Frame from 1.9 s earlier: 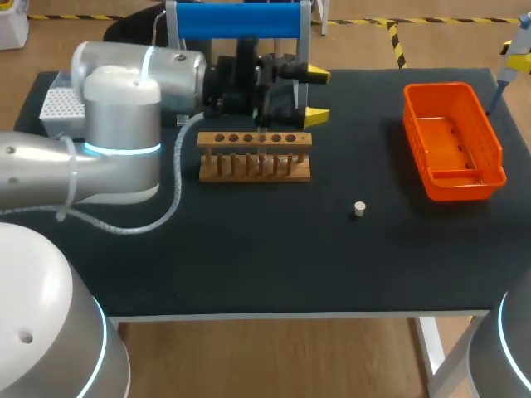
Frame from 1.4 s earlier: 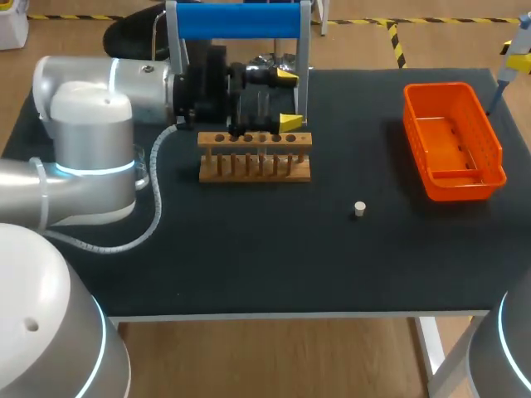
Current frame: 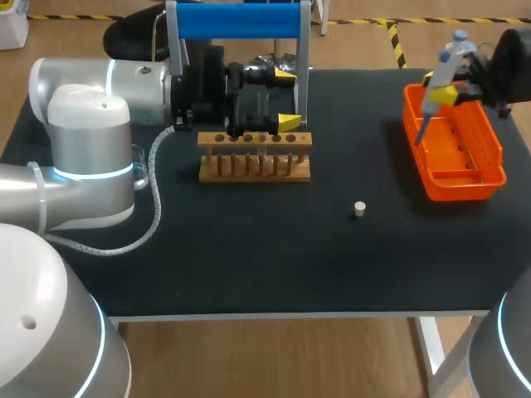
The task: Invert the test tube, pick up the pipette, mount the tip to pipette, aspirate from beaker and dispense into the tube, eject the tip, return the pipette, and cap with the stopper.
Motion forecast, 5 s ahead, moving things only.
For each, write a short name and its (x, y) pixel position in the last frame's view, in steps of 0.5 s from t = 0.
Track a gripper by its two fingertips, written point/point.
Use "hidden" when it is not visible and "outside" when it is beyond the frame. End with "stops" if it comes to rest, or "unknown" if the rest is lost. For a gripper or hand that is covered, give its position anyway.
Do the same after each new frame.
grey and blue pipette: (440, 81) (392, 97) (358, 105) (331, 108) (314, 109) (303, 109) (296, 109) stops
robot's left gripper: (297, 81)/(301, 116) (297, 81)/(301, 116) (297, 81)/(301, 116) (297, 81)/(301, 116) (297, 81)/(301, 116) (297, 81)/(301, 116) (297, 81)/(301, 116) (297, 81)/(301, 116) (297, 81)/(301, 116) (298, 88)/(300, 109) (298, 94)/(299, 103)
robot's right gripper: (424, 94)/(419, 84) (378, 111)/(373, 102) (345, 120)/(340, 111) (319, 121)/(314, 112) (301, 122)/(297, 112) (289, 122)/(286, 112) (281, 121)/(279, 112) stops

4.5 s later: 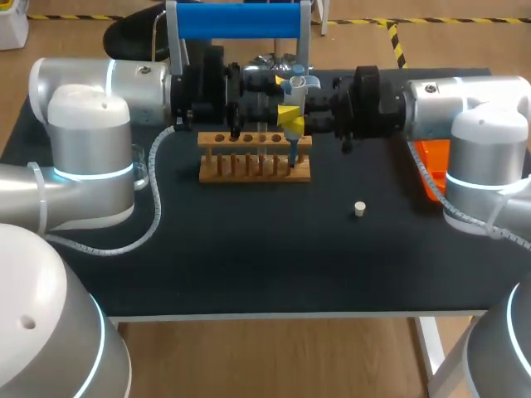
grey and blue pipette: (295, 109) (294, 110) (294, 112) (294, 112) (294, 112) (294, 112) (294, 112) (294, 112) (294, 112) (287, 105) (238, 84)
robot's left gripper: (298, 88)/(300, 109) (298, 94)/(299, 103) (298, 94)/(299, 103) (298, 94)/(299, 103) (298, 94)/(299, 103) (298, 94)/(299, 103) (298, 94)/(299, 103) (298, 94)/(299, 103) (298, 94)/(299, 103) (296, 92)/(297, 101) (243, 66)/(246, 75)
robot's right gripper: (279, 121)/(278, 111) (277, 122)/(276, 112) (278, 129)/(274, 107) (310, 124)/(302, 90) (339, 87)/(334, 56) (317, 53)/(319, 26) (298, 40)/(306, 15) (286, 37)/(297, 12) stops

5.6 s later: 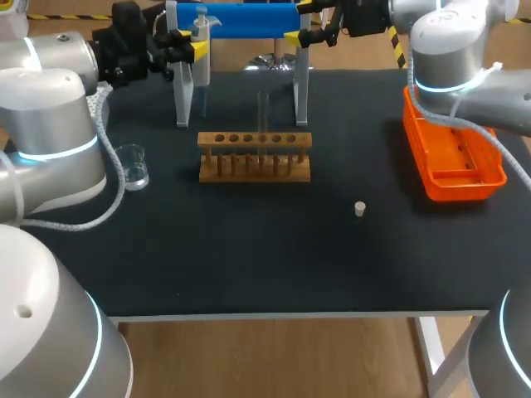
grey and blue pipette: (202, 54) (202, 37) (202, 28) (202, 29) (202, 30) (202, 30) hidden hidden hidden hidden hidden
robot's left gripper: (201, 37)/(206, 43) (199, 19)/(206, 25) (199, 12)/(208, 16) (200, 14)/(209, 18) (199, 16)/(209, 18) (197, 12)/(208, 13) (193, 11)/(203, 11) (194, 10)/(204, 11) (193, 11)/(203, 11) (192, 14)/(202, 15) (193, 19)/(203, 19)

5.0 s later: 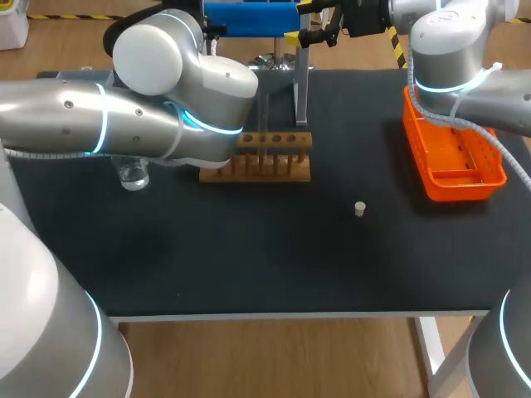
robot's left gripper: (193, 19)/(203, 19) (184, 12)/(215, 12) (191, 13)/(232, 16) (207, 34)/(243, 49) (231, 62)/(255, 90) (237, 73)/(249, 103) (243, 81)/(252, 107) (261, 89)/(268, 116) (271, 95)/(280, 121) (271, 99)/(280, 125) (272, 100)/(279, 126)

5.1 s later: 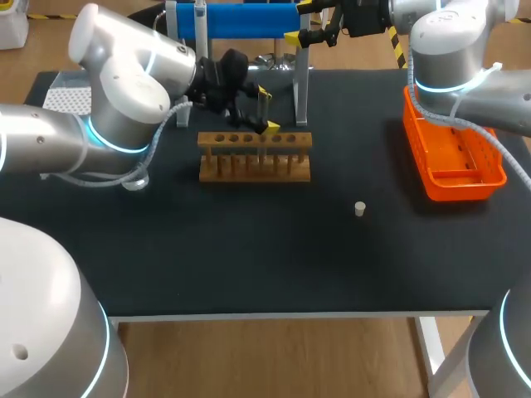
robot's right gripper: (283, 37)/(294, 12) (283, 37)/(294, 12) (301, 50)/(312, 22) (344, 102)/(357, 72) (370, 161)/(383, 130) (373, 203)/(386, 171) (362, 219)/(376, 189) (351, 219)/(366, 193) (351, 219)/(365, 198) (354, 215)/(364, 199) (352, 213)/(361, 200)

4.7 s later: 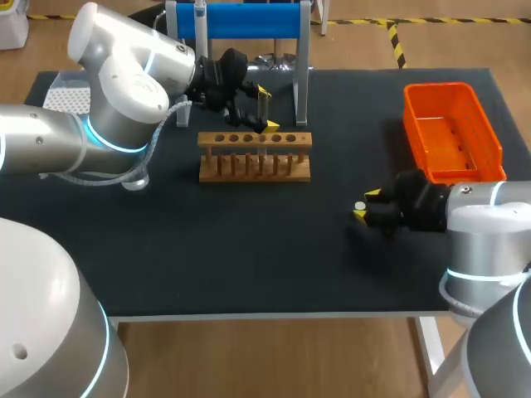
small white stopper: (359, 209) (359, 209) (359, 209) (359, 208) (358, 206) (347, 172) (341, 134) (321, 105) (298, 92) (283, 88) (272, 86)
robot's right gripper: (353, 214)/(363, 199) (351, 213)/(359, 201) (351, 213)/(358, 201) (352, 212)/(358, 202) (352, 208)/(356, 203) (342, 174)/(344, 168) (336, 131)/(338, 125) (316, 105)/(316, 99) (292, 93)/(292, 87) (276, 89)/(276, 83) (265, 87)/(264, 82)

